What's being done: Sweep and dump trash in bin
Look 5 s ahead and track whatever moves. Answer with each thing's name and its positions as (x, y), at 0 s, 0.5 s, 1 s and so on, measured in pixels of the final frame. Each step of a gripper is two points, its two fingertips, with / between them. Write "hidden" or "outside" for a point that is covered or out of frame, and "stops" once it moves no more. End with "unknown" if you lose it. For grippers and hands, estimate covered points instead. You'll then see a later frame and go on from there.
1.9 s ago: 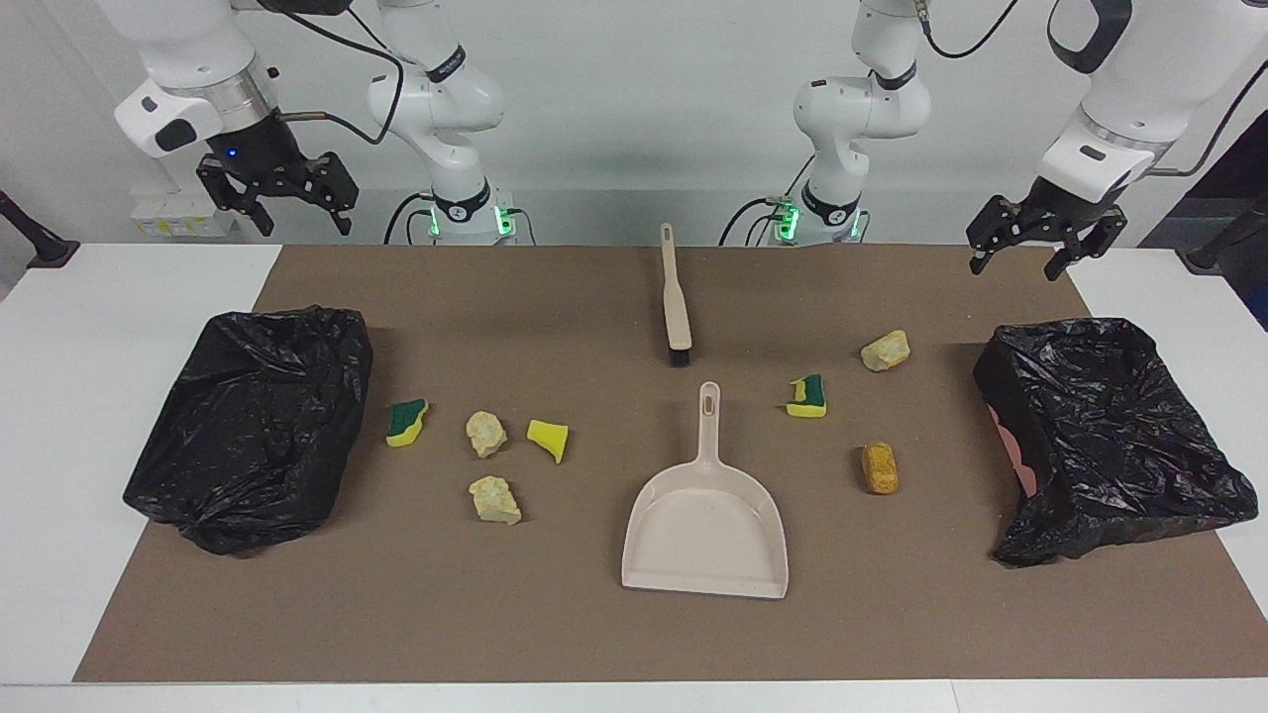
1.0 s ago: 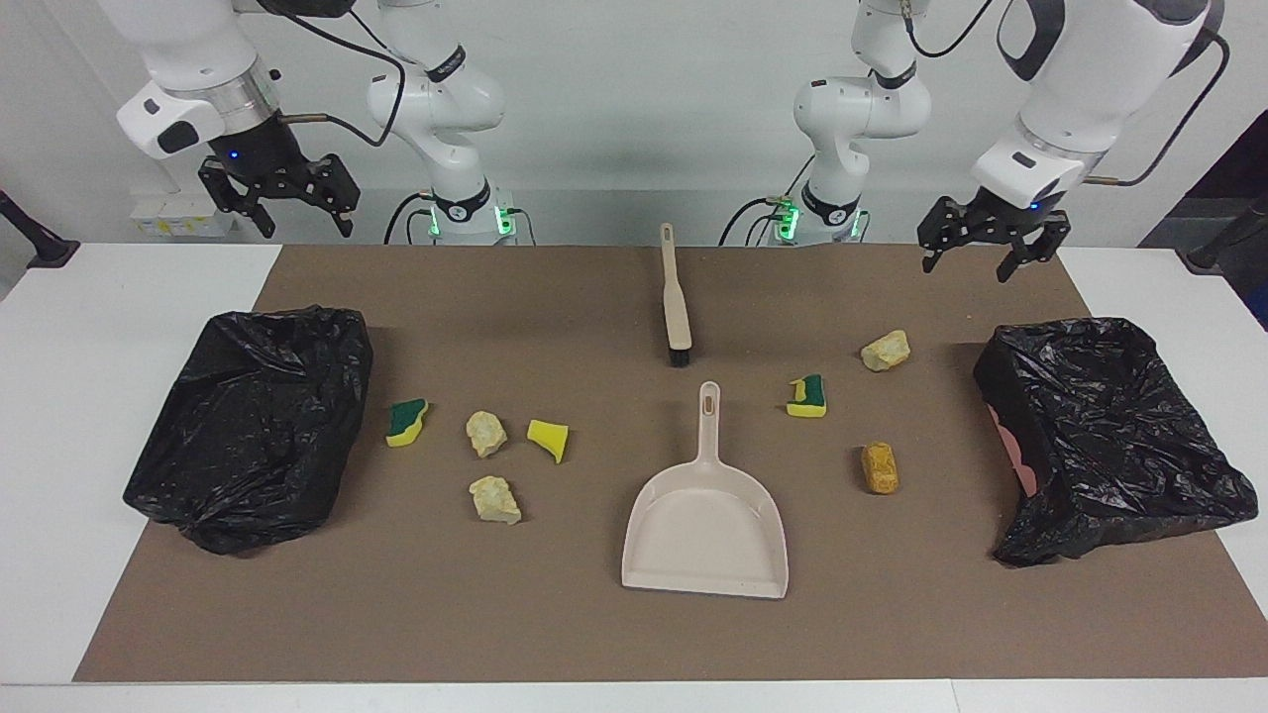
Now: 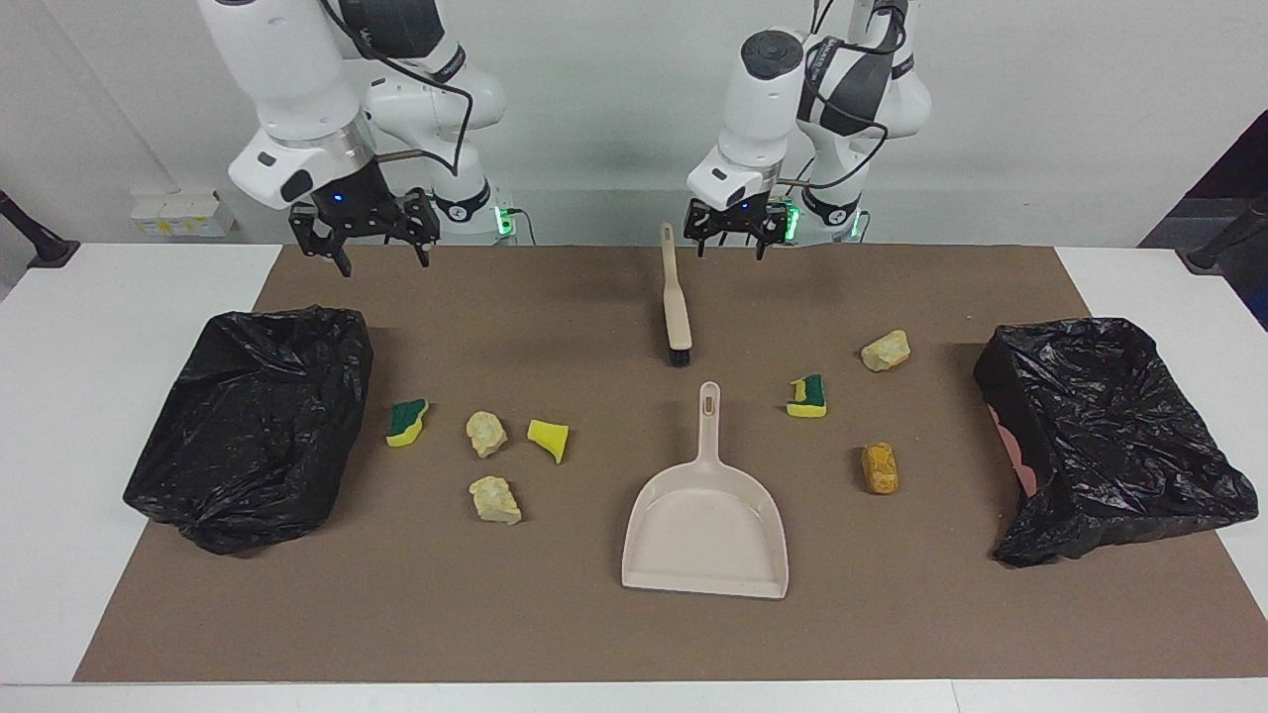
beige dustpan: (705, 519) (705, 519) (705, 519) (705, 519) (705, 519) (701, 518) (691, 517) (686, 516) (691, 504) (691, 452) (679, 427)
beige hand brush with black bristles: (676, 299) (676, 299) (676, 299) hidden (676, 299) hidden hidden (822, 332) (899, 400) (949, 464) (957, 473)
robot's left gripper: (702, 254)/(756, 257) (654, 251)/(702, 255) (647, 252)/(691, 255) (656, 258)/(679, 259) (662, 259)/(674, 260) (667, 260)/(679, 262) (713, 256)/(726, 259) (815, 279)/(830, 280) (893, 340)/(910, 342) (957, 400)/(974, 405) (970, 410)/(987, 416)
robot's right gripper: (352, 273)/(424, 264) (493, 348)/(559, 340) (598, 407)/(657, 405) (656, 430)/(713, 430) (684, 419)/(732, 419) (696, 421)/(714, 421) (672, 422)/(705, 423) (672, 422)/(691, 422) (660, 404)/(679, 402) (625, 364)/(641, 356) (600, 364)/(611, 352)

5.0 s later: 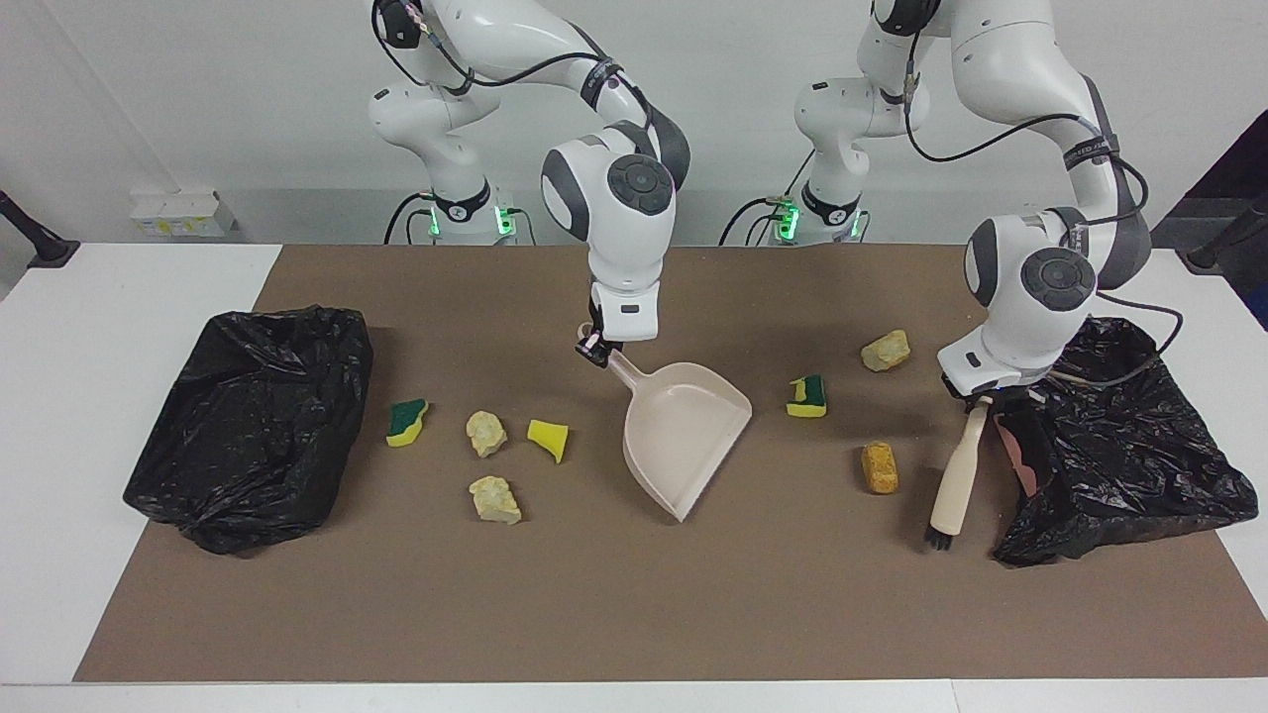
beige dustpan: (680, 428) (656, 402) (658, 403) (660, 404) (660, 404) (661, 404) (662, 404) (662, 404) (665, 402) stops
beige hand brush with black bristles: (959, 473) (918, 456) (847, 430) (776, 402) (733, 374) (811, 356) (898, 344) (931, 332) (906, 342) (837, 355) (780, 365)
orange bread-like piece: (880, 467) (876, 465) (815, 439) (749, 408) (690, 372) (692, 372) (693, 372) (693, 372) (695, 371) (697, 369) (681, 374)
green and yellow sponge piece: (806, 396) (806, 396) (792, 389) (778, 382) (769, 376) (769, 376) (769, 376) (769, 376) (769, 376) (763, 375) (718, 374)
pale yellow lump: (886, 351) (886, 351) (886, 351) (886, 351) (886, 351) (886, 351) (886, 351) (886, 351) (873, 356) (809, 369) (754, 374)
robot's left gripper: (971, 410)/(988, 416) (936, 398)/(952, 404) (888, 374)/(903, 380) (779, 345)/(793, 349) (712, 316)/(726, 317) (789, 282)/(804, 280) (869, 287)/(883, 283) (886, 271)/(899, 265) (864, 288)/(876, 282) (797, 309)/(809, 304) (743, 321)/(756, 318)
robot's right gripper: (600, 364)/(612, 352) (574, 376)/(579, 360) (584, 391)/(585, 374) (577, 390)/(578, 374) (577, 393)/(579, 378) (578, 394)/(579, 378) (579, 394)/(580, 378) (579, 393)/(580, 378) (581, 393)/(582, 378) (587, 393)/(587, 377) (592, 399)/(592, 384)

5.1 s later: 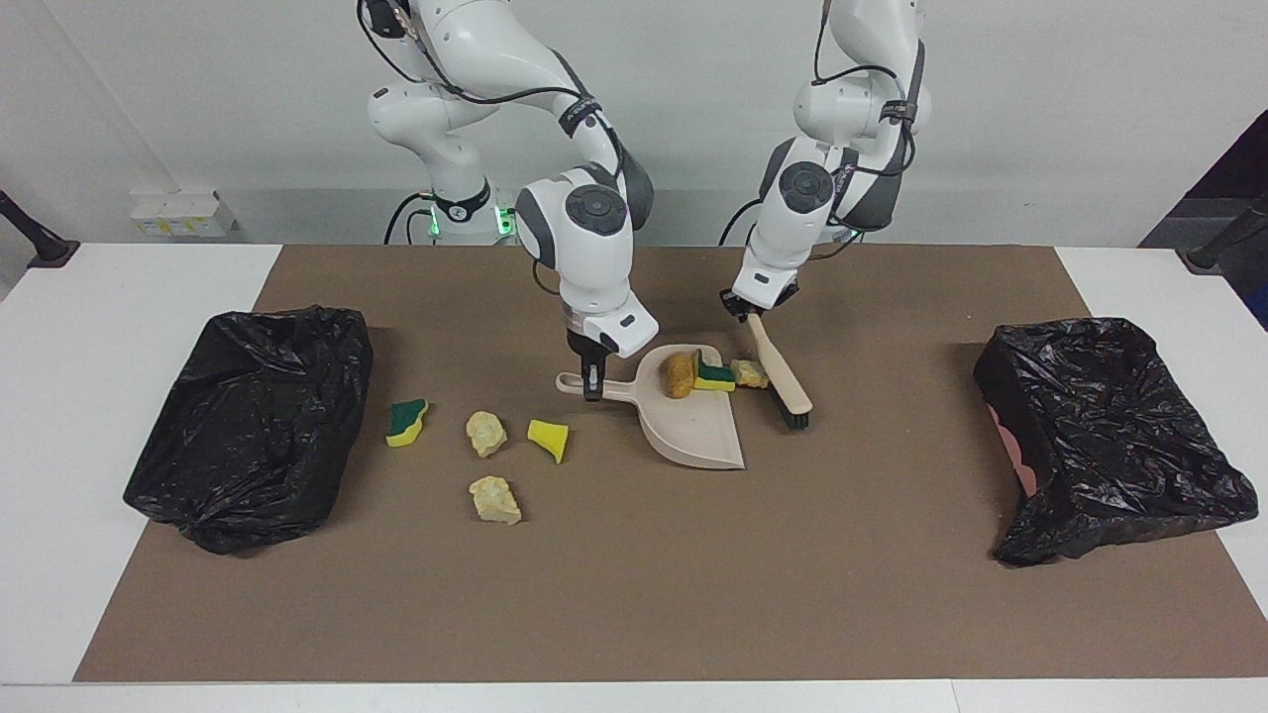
beige dustpan: (676, 404) (684, 408) (684, 408) (674, 416) (629, 411) (528, 398) (401, 385) (276, 375) (203, 364) (167, 363) (145, 360)
beige hand brush with black bristles: (775, 366) (751, 361) (728, 368) (742, 359) (741, 332) (716, 310) (694, 296) (688, 292) stops
orange bread-like piece: (680, 374) (666, 398) (681, 429) (674, 439) (625, 438) (517, 429) (384, 418) (256, 406) (203, 401) (273, 416) (293, 420)
green and yellow sponge piece: (713, 374) (688, 380) (666, 402) (656, 414) (609, 409) (503, 397) (376, 383) (253, 370) (179, 360) (162, 368) (165, 369)
pale yellow lump: (749, 374) (721, 368) (692, 378) (682, 388) (643, 382) (543, 368) (424, 356) (313, 349) (251, 344) (285, 368) (296, 394)
robot's left gripper: (739, 320)/(752, 317) (721, 314)/(735, 312) (694, 320)/(708, 318) (706, 302)/(719, 299) (715, 276)/(729, 273) (682, 251)/(696, 249) (669, 248)/(682, 247) (671, 247)/(683, 247) (665, 247)/(695, 248) (708, 277)/(760, 282) (848, 276)/(913, 284)
robot's right gripper: (593, 400)/(593, 385) (599, 403)/(599, 388) (599, 404)/(599, 389) (588, 409)/(588, 393) (542, 400)/(545, 384) (421, 387)/(427, 369) (274, 362)/(284, 344) (140, 329)/(156, 312) (68, 306)/(84, 290) (31, 299)/(48, 281) (11, 289)/(28, 270)

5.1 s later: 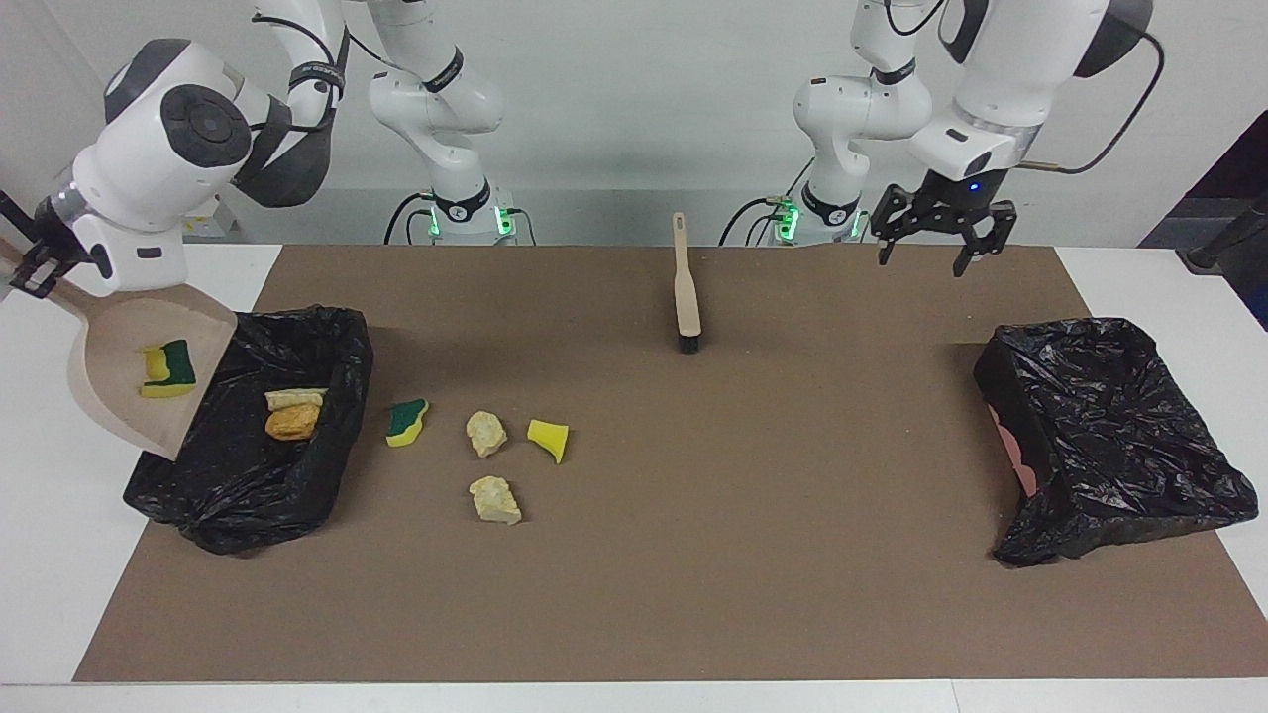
beige dustpan: (141, 358) (135, 353) (140, 347) (186, 356) (316, 379) (425, 398) (540, 443) (643, 474) (668, 485) stops
green and yellow sponge piece: (166, 368) (174, 368) (213, 387) (240, 412) stops
robot's left gripper: (886, 260)/(955, 271) (954, 239)/(1029, 250) (962, 253)/(1037, 263) (961, 240)/(1036, 250) stops
robot's right gripper: (15, 285)/(31, 266) (27, 280)/(39, 259) (30, 276)/(42, 255) (76, 291)/(88, 271) (197, 331)/(208, 314) (300, 356)/(311, 339) (445, 387)/(458, 372) (574, 392)/(590, 383) (640, 386)/(659, 384) (651, 394)/(677, 395) (632, 363)/(687, 366)

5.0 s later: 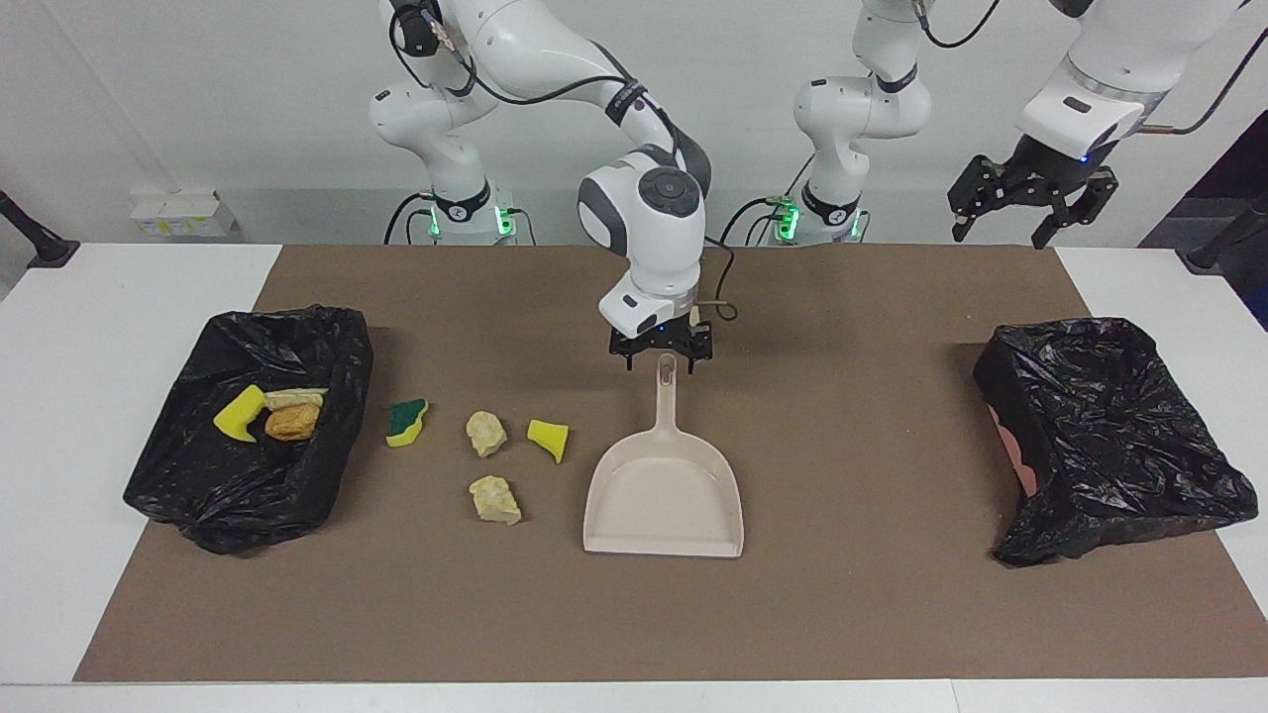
beige dustpan: (664, 483) (664, 483) (664, 483) (664, 483) (664, 483) (664, 483) (664, 493) (691, 480) (710, 461) (702, 449) (694, 433)
beige hand brush with black bristles: (685, 289) (685, 289) (685, 289) (685, 289) (685, 289) hidden (626, 277) (545, 303) (441, 354) (389, 375) (393, 394)
robot's left gripper: (963, 235)/(1037, 241) (925, 264)/(1000, 273) (813, 354)/(881, 363) (699, 399)/(760, 404) (648, 386)/(702, 394) (647, 381)/(684, 386) (671, 393)/(689, 396) (745, 386)/(761, 395) (796, 393)/(807, 407) (792, 393)/(801, 408) (783, 383)/(791, 398)
robot's right gripper: (632, 365)/(687, 369) (648, 287)/(702, 287) (664, 242)/(712, 242) (656, 250)/(701, 250) (666, 246)/(697, 247) (674, 249)/(686, 249) (634, 228)/(646, 230) (559, 249)/(572, 254) (457, 294)/(471, 298) (397, 314)/(412, 317) (396, 337)/(410, 340)

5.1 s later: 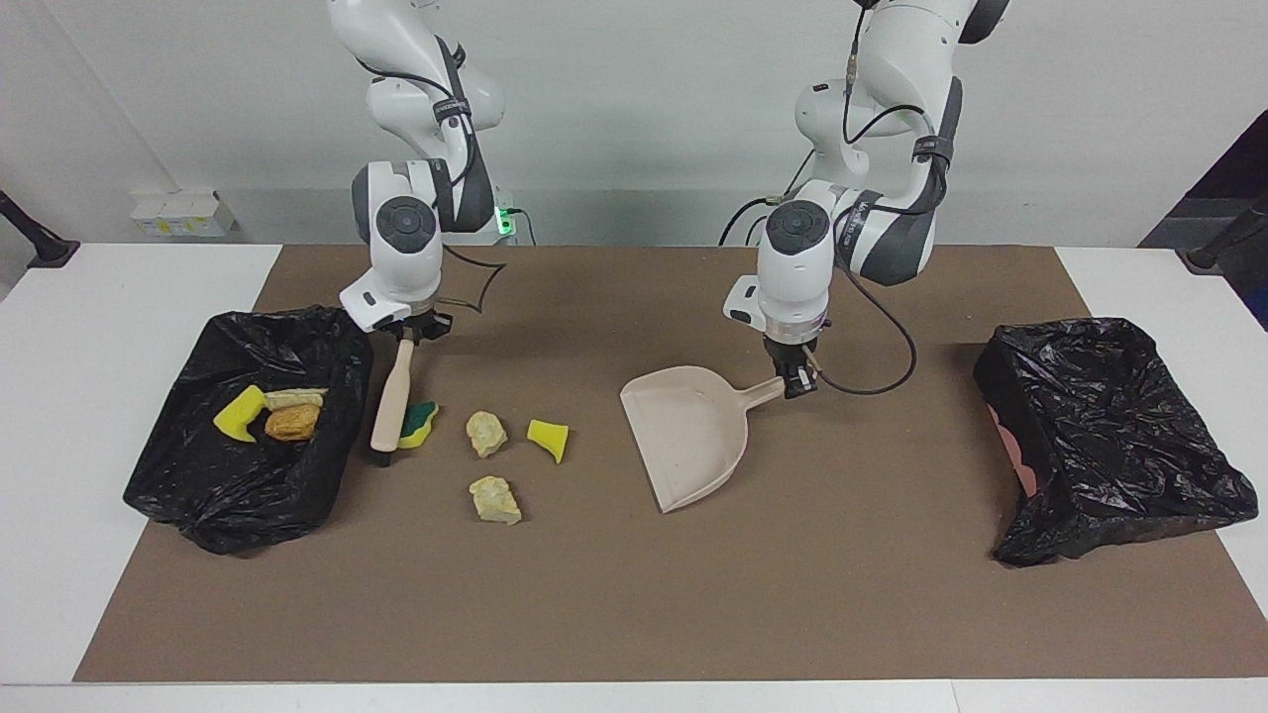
beige dustpan: (693, 432) (693, 425) (693, 419) (693, 418) (693, 418) (693, 418) (693, 418) (693, 418) (695, 417) (724, 406) (763, 400)
beige hand brush with black bristles: (394, 396) (463, 413) (570, 399) (638, 377) (567, 393) (468, 456) (521, 473) (630, 419) (630, 401) (614, 369) (642, 333)
green and yellow sponge piece: (416, 424) (486, 434) (599, 416) (677, 392) (670, 390) (670, 390) (670, 390) (670, 390) (681, 384) (713, 373) (755, 366)
pale yellow lump: (485, 432) (518, 430) (616, 430) (696, 421) (701, 412) (701, 412) (701, 412) (702, 412) (712, 410) (740, 404) (781, 398)
yellow sponge wedge: (549, 440) (561, 438) (644, 446) (707, 449) (707, 444) (707, 444) (707, 444) (708, 443) (714, 441) (736, 435) (777, 432)
pale yellow lump: (495, 499) (495, 499) (504, 507) (505, 509) (505, 509) (509, 508) (545, 493) hidden (678, 413) (700, 404) (739, 398)
robot's left gripper: (783, 382)/(791, 397) (783, 377)/(791, 391) (782, 371)/(790, 386) (782, 371)/(790, 385) (782, 371)/(790, 385) (782, 371)/(790, 385) (782, 371)/(790, 385) (783, 371)/(790, 385) (784, 372)/(791, 386) (810, 379)/(814, 395) (889, 377)/(895, 393)
robot's right gripper: (400, 339)/(414, 342) (453, 357)/(468, 358) (552, 349)/(566, 347) (618, 327)/(630, 321) (539, 334)/(554, 331) (442, 399)/(458, 398) (488, 419)/(503, 414) (591, 370)/(603, 363) (580, 354)/(593, 348) (571, 318)/(585, 313) (629, 273)/(642, 271)

